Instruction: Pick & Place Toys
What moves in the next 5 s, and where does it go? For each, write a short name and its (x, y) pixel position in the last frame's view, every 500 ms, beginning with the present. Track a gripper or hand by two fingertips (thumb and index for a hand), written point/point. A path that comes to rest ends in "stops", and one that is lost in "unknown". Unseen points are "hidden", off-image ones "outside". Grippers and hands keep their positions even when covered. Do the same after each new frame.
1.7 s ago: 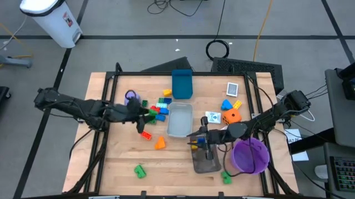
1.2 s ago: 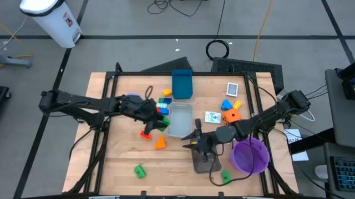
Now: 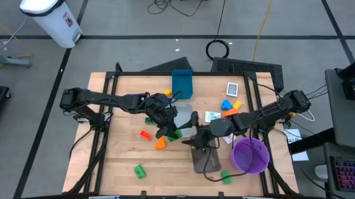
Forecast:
light green toy brick: (175, 135) (175, 136) (175, 137) (175, 137) (179, 137) (194, 138) (201, 138) (198, 140) stops
robot's left gripper: (179, 134)/(178, 139) (180, 134)/(178, 139) (179, 134)/(178, 139) (180, 134)/(178, 139) (181, 125)/(178, 131) (168, 98)/(166, 108) (163, 100)/(162, 111) (169, 117)/(167, 126) stops
robot's right gripper: (181, 142)/(178, 129) (179, 144)/(175, 133) (177, 141)/(174, 133) (176, 139)/(175, 134) (180, 139)/(178, 133) (197, 141)/(196, 135) (204, 140)/(204, 135) (197, 144)/(197, 139) (199, 142)/(200, 138) (199, 141)/(200, 135) (197, 141)/(198, 134)

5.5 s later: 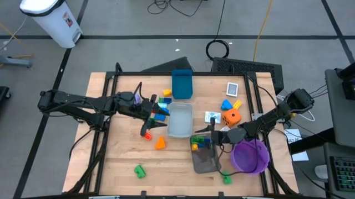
robot's left gripper: (170, 115)/(168, 124) (178, 115)/(176, 125) (176, 136)/(172, 147) (178, 151)/(172, 163) (172, 148)/(166, 159) (168, 142)/(164, 153) (157, 137)/(154, 148) (154, 126)/(156, 136) (156, 129)/(156, 139) (157, 124)/(158, 134) (159, 120)/(160, 130)
robot's right gripper: (194, 140)/(194, 132) (194, 140)/(194, 132) (194, 140)/(194, 132) (194, 140)/(194, 132) (194, 140)/(194, 132) (194, 140)/(194, 132) (194, 140)/(194, 132) (194, 139)/(194, 131) (194, 136)/(195, 127) (189, 124)/(190, 117) (204, 106)/(206, 100)

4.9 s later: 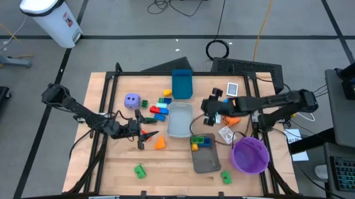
white and blue card box: (213, 117) (213, 117) (213, 117) (213, 117) (213, 117) (212, 117) (212, 116) (209, 111) (202, 99) (193, 84) (186, 73)
robot's left gripper: (158, 122)/(160, 132) (161, 116)/(162, 125) (162, 117)/(163, 127) (162, 117)/(163, 127) (162, 117)/(163, 127) (162, 117)/(163, 126) (162, 117)/(163, 126) (162, 117)/(163, 126) (162, 117)/(163, 126) (163, 111)/(163, 120) (161, 104)/(162, 113)
robot's right gripper: (202, 107)/(204, 101) (207, 109)/(209, 102) (209, 118)/(210, 106) (214, 123)/(215, 111) (216, 125)/(216, 113) (215, 123)/(216, 113) (215, 122)/(216, 112) (212, 117)/(213, 107) (204, 108)/(206, 98) (196, 89)/(197, 79) (189, 77)/(189, 67)

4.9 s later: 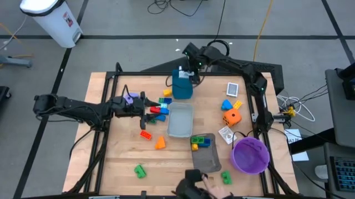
white and blue card box: (186, 73) (184, 73) (181, 71) (178, 74) (171, 78) (170, 70) (167, 69) (165, 70) (166, 68) (170, 68) (176, 70)
human hand on the right: (202, 190)/(203, 176) (197, 184)/(197, 171) (196, 184)/(196, 171) (192, 194)/(193, 181) (185, 198)/(186, 191) (183, 198)/(184, 192) (181, 198)/(182, 195) outside outside outside outside
robot's left gripper: (161, 105)/(162, 114) (161, 100)/(161, 109) (160, 99)/(160, 107) (159, 87)/(160, 95) (160, 76)/(164, 80) (161, 68)/(164, 72) (162, 67)/(165, 71) (164, 67)/(165, 69) (163, 65)/(164, 67) (168, 63)/(169, 65) (176, 66)/(176, 69)
robot's right gripper: (189, 78)/(189, 68) (186, 78)/(186, 69) (184, 77)/(184, 68) (181, 81)/(181, 71) (178, 83)/(176, 72) (174, 75)/(173, 64) (170, 76)/(169, 65) (170, 76)/(169, 64) (178, 74)/(176, 61) (193, 76)/(196, 64) (192, 90)/(195, 80)

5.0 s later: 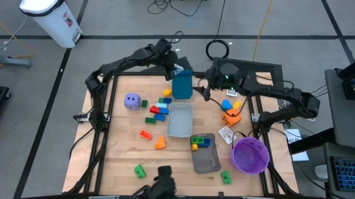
white and blue card box: (176, 70) (180, 71) (180, 73) stops
robot's left gripper: (176, 66)/(176, 69) (181, 68)/(181, 71) (179, 71)/(179, 74) (180, 71)/(180, 74) (180, 69)/(180, 76) (173, 64)/(173, 71) (166, 77)/(166, 83) (158, 94)/(159, 99) (148, 106)/(150, 112) (144, 119)/(145, 126) (145, 118)/(146, 125)
robot's right gripper: (192, 88)/(195, 78) (191, 105)/(192, 95) (192, 107)/(194, 96) (192, 107)/(195, 96) (192, 107)/(195, 96) (192, 107)/(195, 96) (192, 107)/(195, 96) (192, 107)/(195, 96) (192, 106)/(194, 96) (191, 113)/(193, 102) (191, 113)/(193, 102)

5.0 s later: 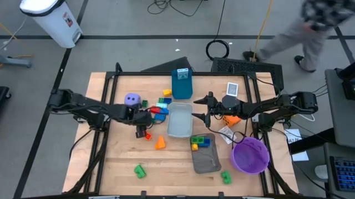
dark green toy brick: (150, 121) (150, 121) (151, 121) (152, 120) (153, 120) (155, 120) (158, 121) (161, 122) stops
robot's left gripper: (145, 118)/(147, 125) (149, 116)/(149, 123) (150, 116)/(150, 125) (150, 115)/(150, 125) (150, 118)/(150, 124) (155, 116)/(155, 122) (162, 121)/(162, 122) (154, 109)/(155, 114) (153, 101)/(152, 110) (154, 103)/(154, 112) (155, 103)/(154, 112)

